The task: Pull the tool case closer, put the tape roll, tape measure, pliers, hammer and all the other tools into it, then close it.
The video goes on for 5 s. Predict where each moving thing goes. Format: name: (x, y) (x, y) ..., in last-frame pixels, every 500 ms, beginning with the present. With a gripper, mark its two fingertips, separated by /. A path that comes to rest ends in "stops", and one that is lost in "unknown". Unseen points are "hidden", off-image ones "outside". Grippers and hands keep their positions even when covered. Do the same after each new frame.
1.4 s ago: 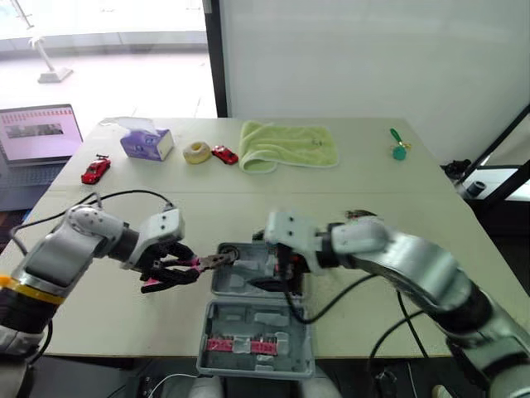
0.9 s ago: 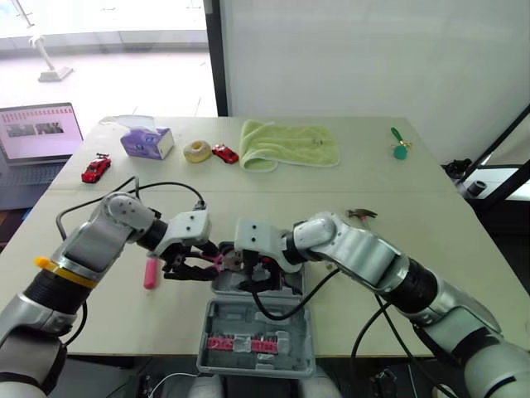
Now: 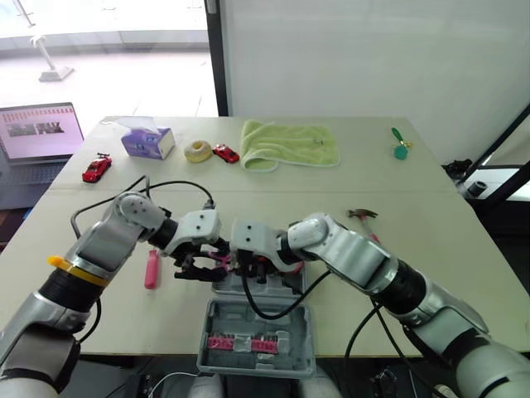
pink and black pliers: (234, 262) (240, 266) (246, 270) (250, 273) (246, 275) (247, 278) (247, 279) (247, 279) (248, 281) stops
left gripper: (231, 248)/(228, 274) (213, 249)/(211, 280) (196, 250)/(195, 287) (181, 251)/(182, 292) (181, 250)/(183, 291) (181, 246)/(184, 286) (181, 244)/(184, 283) (180, 242)/(184, 280) (182, 248)/(187, 285) (186, 257)/(190, 292) (198, 279)/(201, 298)
right gripper: (246, 259)/(248, 272) (253, 262)/(255, 274) (261, 265)/(262, 277) (265, 267)/(267, 279) (263, 269)/(264, 281) (263, 273)/(265, 285) (260, 276)/(262, 286) (256, 279)/(258, 285) (251, 265)/(252, 270) (245, 248)/(246, 251) (283, 267)/(283, 271)

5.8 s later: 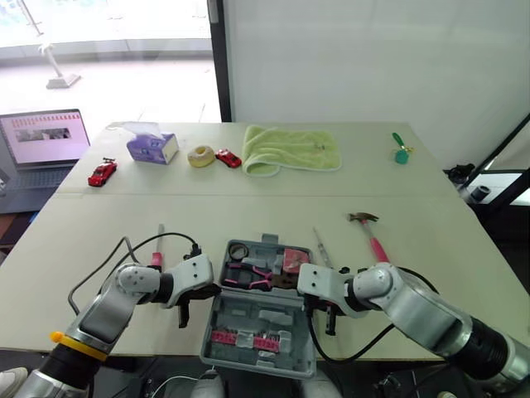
pink and black pliers: (259, 278) (247, 270) (246, 262) (248, 255) stops
grey tool case: (262, 308) (254, 296) (253, 287) (253, 278) stops
black tape roll: (238, 251) (223, 248) (222, 241) (224, 234) stops
pink tape measure: (296, 261) (280, 249) (278, 241) (279, 235) stops
left gripper: (219, 288)/(221, 291) (208, 285)/(211, 288) (208, 276)/(210, 280) (210, 266)/(212, 269) (205, 270)/(208, 274) (176, 251)/(179, 254) (94, 253)/(115, 264) (59, 258)/(93, 274) (84, 250)/(114, 269) (138, 249)/(157, 277) (155, 248)/(172, 279)
right gripper: (302, 297)/(302, 301) (293, 280)/(293, 284) (291, 271)/(291, 275) (291, 265)/(291, 269) (291, 265)/(291, 269) (320, 255)/(319, 258) (395, 267)/(377, 280) (430, 272)/(398, 290) (412, 258)/(379, 272) (351, 245)/(326, 249) (345, 255)/(327, 258)

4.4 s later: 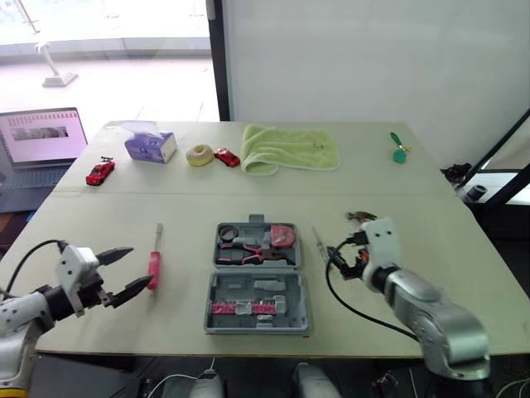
clear tester screwdriver: (321, 250) (325, 254) (328, 259) (330, 269) (330, 300) (333, 303) (333, 303) (331, 302) (330, 300) (330, 298) (329, 296)
left gripper: (134, 249)/(154, 276) (152, 248)/(169, 278) (169, 248)/(184, 281) (184, 246)/(196, 282) (190, 240)/(200, 276) (190, 242)/(200, 279) (195, 243)/(203, 281) (191, 250)/(198, 290) stops
right gripper: (352, 243)/(326, 247) (346, 253)/(327, 256) (341, 263)/(327, 265) (336, 276)/(326, 277) (333, 299)/(317, 300) (363, 247)/(336, 257) (315, 266)/(352, 296) (323, 284)/(341, 297) (328, 295)/(333, 297) (326, 294)/(328, 297) (326, 292)/(323, 296)

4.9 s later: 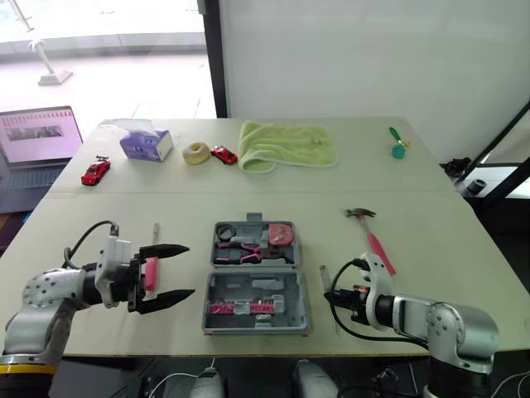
clear tester screwdriver: (330, 296) (327, 293) (324, 291) (322, 289) (320, 289) (330, 250) (270, 261) (256, 272) (252, 279) (245, 280) (243, 280)
left gripper: (190, 249)/(195, 290) (189, 249)/(194, 291) (188, 250)/(193, 291) (185, 253)/(189, 294) (187, 248)/(191, 289) (191, 240)/(196, 282) (190, 251)/(192, 292) (188, 258)/(189, 300) (182, 260)/(184, 302) stops
right gripper: (325, 293)/(324, 297) (326, 289)/(317, 293) (327, 285)/(311, 289) (328, 285)/(311, 289) (323, 291)/(317, 294) (335, 250)/(330, 254) (272, 259)/(271, 265) (254, 269)/(254, 275) (251, 276)/(250, 282) (245, 277)/(244, 283) (234, 262)/(235, 285)

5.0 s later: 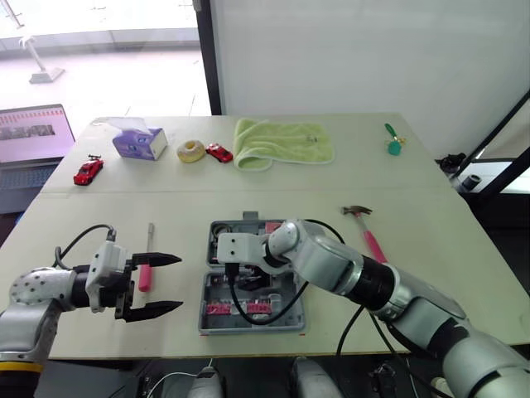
pink-handled hammer: (371, 240) (371, 240) (371, 240) (371, 240) (371, 240) (371, 240) (371, 240) (371, 240) (365, 249) (351, 271) (343, 294)
left gripper: (182, 260)/(184, 303) (182, 261)/(183, 303) (181, 262)/(183, 304) (174, 262)/(177, 302) (166, 261)/(171, 300) (159, 262)/(168, 298) (152, 263)/(164, 296) (159, 261)/(172, 295) (168, 260)/(180, 295) (168, 262)/(179, 297) (169, 264)/(178, 300)
right gripper: (234, 262)/(235, 285) (239, 270)/(239, 285) (243, 278)/(243, 284) (261, 259)/(261, 264) (290, 243)/(285, 247) (329, 241)/(316, 244) (369, 239)/(346, 242) (376, 231)/(357, 234) (361, 232)/(351, 235) (348, 251)/(340, 253) (340, 270)/(333, 273)

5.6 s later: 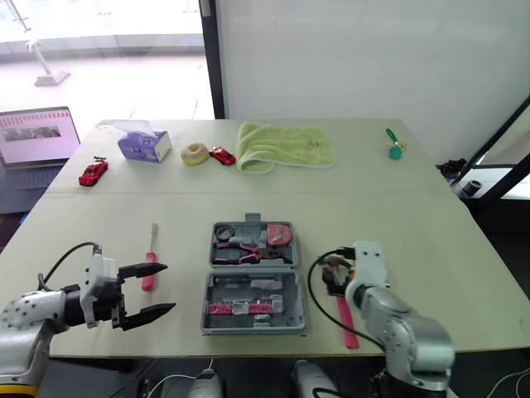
pink-handled hammer: (342, 298) (342, 298) (340, 298) (335, 295) (339, 291) (339, 264) (342, 279) (341, 280) (340, 279) (339, 263) (336, 223)
left gripper: (168, 266)/(176, 303) (171, 269)/(179, 307) (178, 266)/(185, 305) (179, 268)/(187, 307) (177, 266)/(185, 304) (178, 267)/(186, 305) (180, 265)/(188, 302) (179, 265)/(187, 303) (177, 265)/(184, 303) stops
right gripper: (347, 269)/(323, 271) (354, 252)/(338, 262) (320, 272)/(353, 280) (333, 276)/(341, 278) (342, 277)/(346, 280) (342, 278)/(340, 283) (341, 289)/(334, 294) (349, 287)/(327, 290) (349, 285)/(332, 286) (343, 270)/(336, 272) (342, 228)/(335, 231)

